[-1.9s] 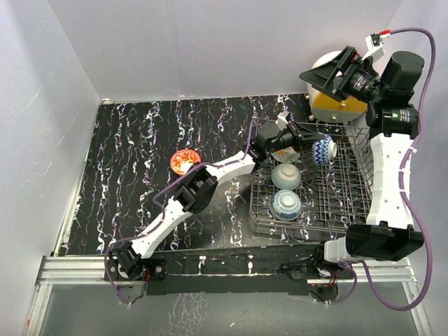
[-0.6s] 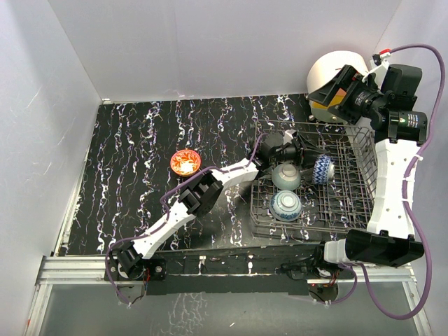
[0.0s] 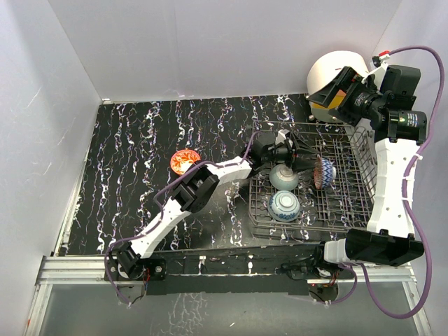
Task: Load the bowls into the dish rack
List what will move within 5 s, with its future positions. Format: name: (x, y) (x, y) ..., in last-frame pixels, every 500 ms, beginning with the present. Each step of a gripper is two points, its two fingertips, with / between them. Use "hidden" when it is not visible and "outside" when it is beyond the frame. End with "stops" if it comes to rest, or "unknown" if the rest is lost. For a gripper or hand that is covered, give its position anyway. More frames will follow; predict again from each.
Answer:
blue zigzag bowl with red interior: (324, 173) (340, 173) (348, 174) (348, 174) (348, 173) (346, 172) (344, 168) (329, 155) (316, 146) (317, 143) (321, 147)
robot's left gripper: (313, 165)/(317, 153) (299, 163)/(305, 150) (291, 139)/(298, 128) (188, 127)/(200, 119) (171, 156)/(188, 152) (170, 156)/(187, 152) stops
robot's right gripper: (310, 97)/(329, 110) (313, 102)/(333, 116) (313, 144)/(335, 160) (320, 150)/(343, 163) (329, 160)/(347, 167) (332, 165)/(338, 167) (330, 157)/(332, 157) (315, 134)/(316, 135) (318, 133)/(318, 134) (324, 134)/(324, 135) (332, 139)/(331, 146)

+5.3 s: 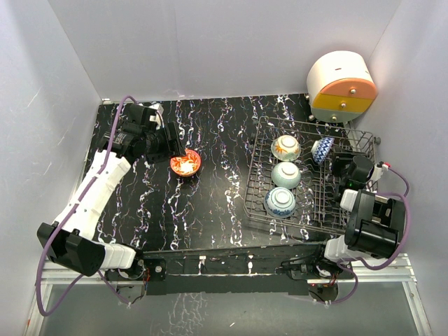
blue zigzag bowl with red interior: (323, 150) (323, 149) (323, 149) (329, 153) (334, 156) stops
red and white floral bowl: (186, 163) (186, 163) (186, 163) (186, 163) (186, 163) (186, 163) (186, 163) (186, 163) (186, 163) (186, 162) (197, 164)
robot's left gripper: (169, 159)/(186, 155) (168, 162)/(185, 157) (167, 163)/(184, 158) (166, 163)/(183, 158) (166, 163)/(183, 158) (165, 157)/(183, 152) (117, 137)/(142, 124) (90, 156)/(113, 136) (96, 160)/(119, 140) (96, 161)/(119, 141) (99, 158)/(122, 139)
robot's right gripper: (336, 147)/(335, 156) (344, 135)/(348, 147) (314, 121)/(325, 132) (315, 132)/(327, 142) (326, 136)/(338, 148) (302, 117)/(317, 126) (199, 142)/(215, 140) (166, 173)/(181, 164) (172, 181)/(186, 170) (182, 173)/(183, 171) (190, 162)/(191, 162)

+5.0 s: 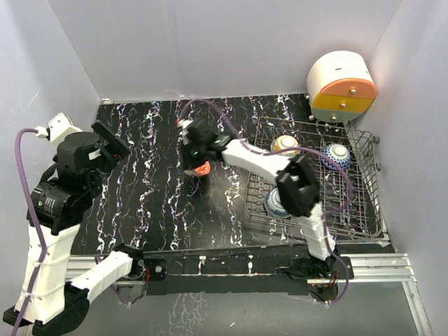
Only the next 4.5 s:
red and white floral bowl: (197, 164) (284, 149) (316, 160) (318, 167) (323, 172) (335, 173) (331, 187) (329, 190) stops
robot's left gripper: (98, 158)/(122, 140) (111, 152)/(136, 136) (128, 143)/(153, 131) (131, 143)/(156, 131) (131, 143)/(156, 131) (132, 142)/(157, 131) (135, 143)/(160, 132) (136, 144)/(162, 133) (151, 146)/(177, 138) (151, 153)/(177, 145)
robot's right gripper: (185, 167)/(187, 167) (271, 127)/(272, 128) (316, 143)/(317, 144) (322, 157)/(322, 158) (326, 162)/(327, 166) (344, 163)/(347, 171) (350, 176)/(357, 190) (349, 177)/(361, 196) (320, 130)/(340, 147) (230, 144)/(254, 147)

